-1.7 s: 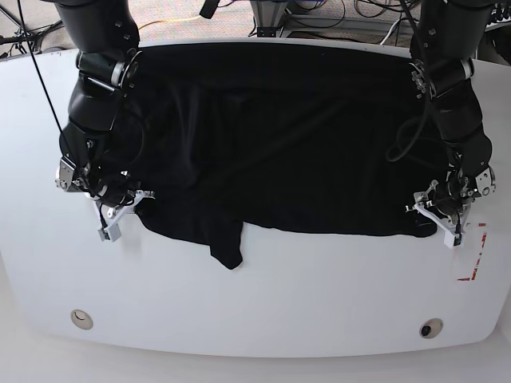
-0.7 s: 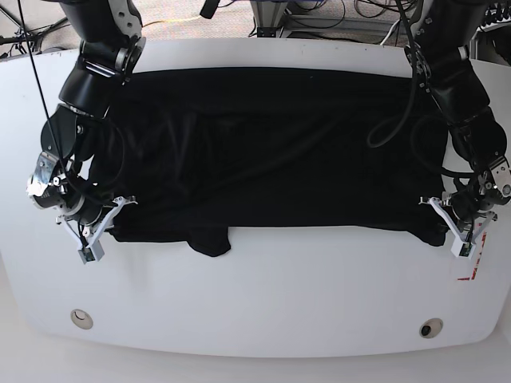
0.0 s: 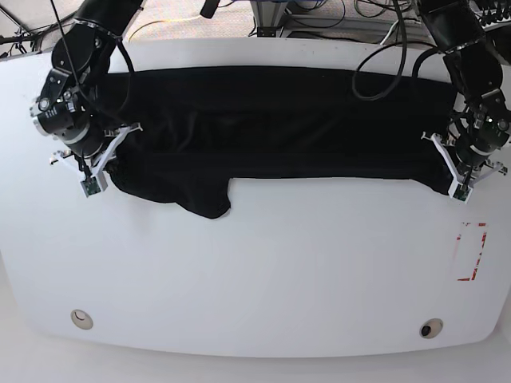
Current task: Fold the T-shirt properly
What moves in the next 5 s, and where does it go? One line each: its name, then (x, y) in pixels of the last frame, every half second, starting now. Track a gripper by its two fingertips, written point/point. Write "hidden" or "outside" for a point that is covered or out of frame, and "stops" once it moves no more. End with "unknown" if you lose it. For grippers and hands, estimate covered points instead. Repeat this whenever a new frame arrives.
black T-shirt: (271, 130) (271, 113) (273, 109) (274, 108) (275, 106) (275, 106) (274, 106) (269, 104) stops
robot's left gripper: (447, 177)/(447, 177) (459, 134)/(458, 134) (472, 132)/(449, 122) (476, 146)/(451, 135) (473, 145)/(449, 134) (466, 146)/(442, 135) (458, 132)/(435, 122) (453, 132)/(430, 121) (455, 138)/(432, 127) (457, 154)/(433, 143) (483, 131)/(454, 129)
robot's right gripper: (116, 171)/(115, 172) (122, 126)/(120, 126) (134, 128)/(100, 133) (167, 167)/(136, 173) (181, 173)/(159, 177) (165, 178)/(164, 178) (166, 130)/(165, 131) (133, 121)/(132, 121) (120, 118)/(95, 124) (179, 109)/(161, 115) (165, 107)/(160, 108)

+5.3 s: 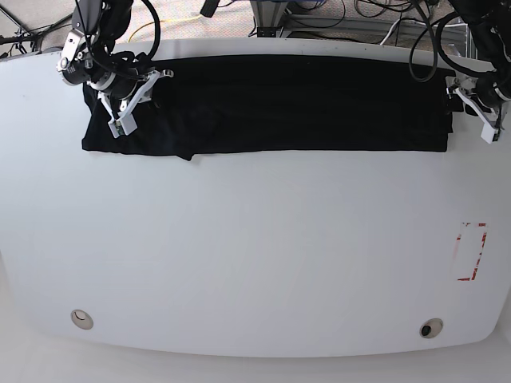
black T-shirt: (267, 105) (267, 105) (262, 109) (228, 118) (206, 119) (202, 119) stops
robot's left gripper: (468, 118)/(441, 116) (439, 121)/(425, 119) (432, 125)/(430, 124) (329, 142)/(326, 140) (281, 148)/(279, 145) (264, 146)/(261, 142) (238, 163)/(223, 140) (239, 171)/(223, 141) (316, 160)/(297, 136) (317, 142)/(299, 122) (318, 142)/(300, 121)
robot's right gripper: (166, 107)/(161, 108) (166, 107)/(161, 108) (165, 108)/(160, 109) (166, 110)/(161, 111) (166, 113)/(161, 114) (166, 113)/(161, 114) (171, 113)/(166, 114) (171, 114)/(166, 115) (171, 140)/(156, 145) (105, 128)/(77, 124) (77, 95)/(61, 82)

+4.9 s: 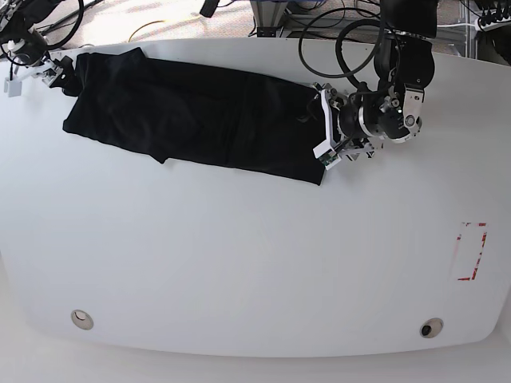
black T-shirt: (198, 118) (198, 118) (193, 117) (194, 122) (205, 135) (215, 146) stops
robot's left gripper: (318, 142)/(300, 121) (318, 142)/(300, 121) (318, 142)/(300, 122) (293, 151)/(272, 134) (268, 152)/(246, 138) (265, 150)/(243, 137) (263, 149)/(242, 134) (305, 164)/(291, 154) (389, 172)/(374, 163) (283, 166)/(272, 149) (244, 148)/(235, 130)
robot's right gripper: (73, 96)/(56, 82) (113, 113)/(99, 102) (118, 100)/(117, 100) (122, 138)/(120, 138) (189, 162)/(188, 162) (227, 158)/(225, 159) (245, 155)/(215, 166) (269, 146)/(238, 167) (275, 152)/(245, 178) (193, 173)/(186, 178) (169, 195)/(162, 198)

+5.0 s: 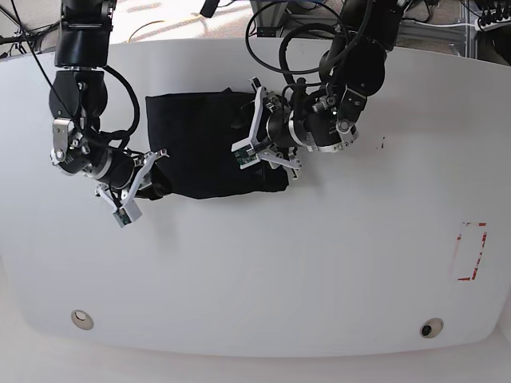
black T-shirt: (218, 144) (219, 142) (261, 152) (289, 162) (292, 166) (310, 168) (357, 175) (447, 158) (499, 146) (505, 145) (505, 145)
robot's left gripper: (244, 148)/(235, 130) (261, 155)/(253, 138) (287, 195)/(280, 178) (305, 243)/(296, 224) (289, 207)/(274, 193) (304, 195)/(275, 187) (332, 184)/(306, 175) (473, 173)/(451, 160) outside/(494, 179) (455, 227)/(428, 215) (405, 135)/(377, 125)
robot's right gripper: (169, 195)/(162, 198) (181, 170)/(178, 171) (211, 134)/(208, 135) (268, 129)/(265, 131) (194, 168)/(191, 168) (153, 176)/(150, 176) (117, 171)/(115, 171) (117, 164)/(114, 164) (118, 160)/(116, 159) (104, 164)/(101, 164) (118, 120)/(114, 120)

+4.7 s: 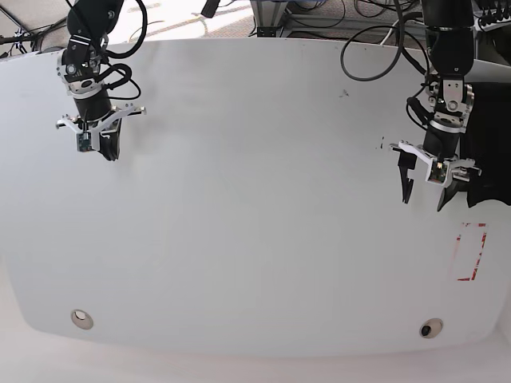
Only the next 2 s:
robot's left gripper: (434, 202)/(406, 195) (394, 80)/(364, 70) outside outside (376, 5)/(355, 1)
robot's right gripper: (113, 157)/(110, 157) (119, 83)/(116, 83) outside outside outside

